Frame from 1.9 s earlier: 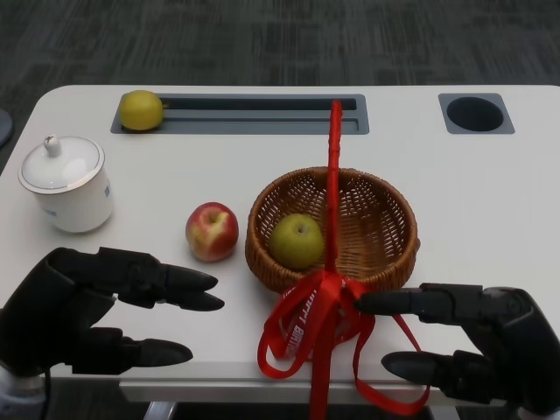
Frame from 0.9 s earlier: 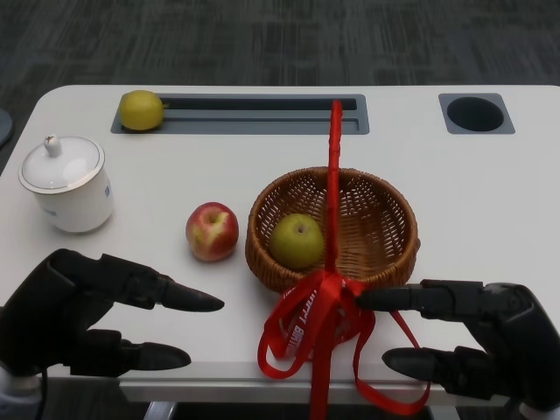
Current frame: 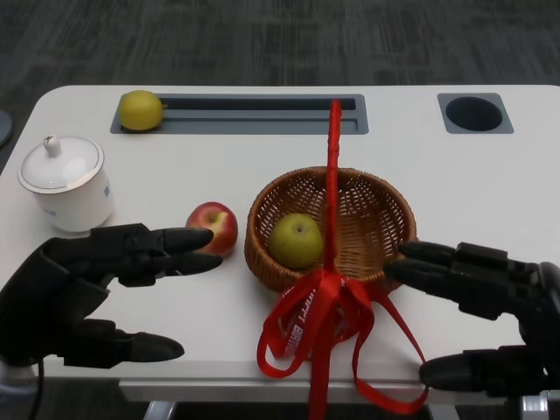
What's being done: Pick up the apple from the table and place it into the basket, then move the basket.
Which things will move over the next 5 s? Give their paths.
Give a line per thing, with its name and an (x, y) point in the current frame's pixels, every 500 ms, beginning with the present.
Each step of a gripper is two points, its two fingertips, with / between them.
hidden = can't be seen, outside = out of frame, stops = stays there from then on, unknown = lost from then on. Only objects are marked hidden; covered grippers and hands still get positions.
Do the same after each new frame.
red apple: (212, 232) (212, 232) (212, 232) (212, 232) (212, 232) (212, 232) (212, 232) (212, 232) hidden hidden (191, 200)
left gripper: (184, 351)/(218, 248) (195, 310)/(219, 212) (219, 275)/(237, 152) (237, 273)/(256, 156) (229, 275)/(238, 173) (235, 272)/(235, 176) (242, 270)/(238, 180) (236, 276)/(231, 188) (242, 261)/(248, 203) (224, 246)/(230, 185) (205, 231)/(212, 167)
right gripper: (419, 373)/(388, 262) (400, 376)/(367, 273) (387, 383)/(353, 285) (377, 391)/(340, 291) (374, 400)/(336, 297) (375, 406)/(336, 304) (376, 415)/(339, 311) (380, 418)/(339, 328) (384, 418)/(346, 341) (382, 418)/(342, 343) (380, 418)/(338, 344)

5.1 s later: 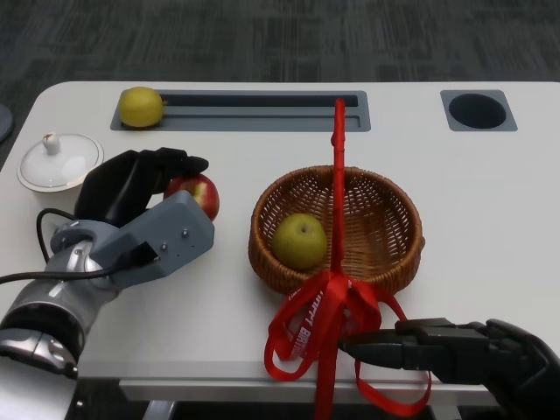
red apple: (191, 200) (188, 174) (231, 166) (281, 184) (314, 205) (332, 216) (350, 227) (359, 232) (361, 231) (357, 233) (354, 229)
left gripper: (201, 228)/(208, 164) (200, 201)/(203, 137) (236, 202)/(247, 130) (280, 221)/(300, 157) (292, 239)/(314, 164) (281, 248)/(299, 144) (269, 257)/(283, 124) (246, 278)/(265, 151) (217, 301)/(244, 198) (198, 299)/(222, 200) (192, 297)/(214, 199)
right gripper: (380, 418)/(338, 345) (377, 418)/(335, 343) (373, 418)/(331, 344) (371, 418)/(327, 346) (381, 418)/(338, 340) (399, 418)/(356, 328) (416, 416)/(375, 317) (435, 387)/(392, 290) (445, 342)/(399, 257) (417, 305)/(365, 241) (407, 326)/(353, 278)

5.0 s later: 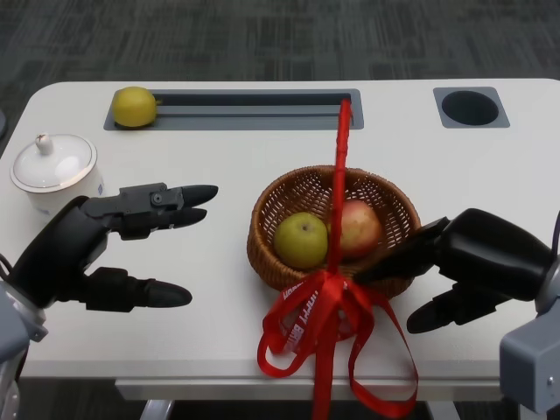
red apple: (354, 229) (350, 231) (357, 239) (367, 240) hidden hidden hidden hidden hidden hidden (477, 201)
wicker basket with red ribbon: (335, 229) (330, 231) (328, 229) (337, 223) (389, 192) (429, 176) (462, 167) (495, 157) (502, 158) (495, 171) (490, 178)
green apple: (301, 240) (297, 241) (301, 239) (310, 230) (365, 198) (407, 179) (442, 166) (477, 153) hidden hidden (479, 171)
left gripper: (192, 297)/(214, 199) (194, 298)/(217, 199) (196, 299)/(218, 200) (196, 300)/(218, 201) (195, 300)/(216, 203) (192, 312)/(214, 214) (188, 327)/(210, 227) (185, 341)/(207, 241) (184, 349)/(209, 248) (187, 343)/(213, 243) (189, 336)/(215, 237)
right gripper: (407, 326)/(353, 278) (385, 325)/(346, 276) (375, 320)/(348, 275) (378, 303)/(359, 256) (421, 258)/(403, 212) (455, 231)/(438, 189) (485, 211)/(468, 172) (515, 191)/(499, 154) (512, 183)/(496, 139) (470, 191)/(458, 118) (455, 195)/(446, 103)

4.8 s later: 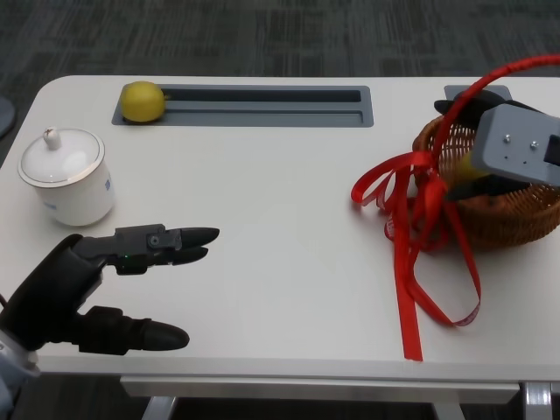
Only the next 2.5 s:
red apple: (479, 201) (473, 201) (469, 199) hidden (465, 199) (467, 200)
left gripper: (189, 339)/(215, 240) (189, 333)/(215, 234) (190, 330)/(217, 231) (193, 321)/(219, 223) stops
right gripper: (445, 195)/(435, 105) (470, 196)/(462, 99) (486, 218)/(468, 127) (465, 276)/(432, 172) (435, 333)/(400, 212) (384, 335)/(352, 224)

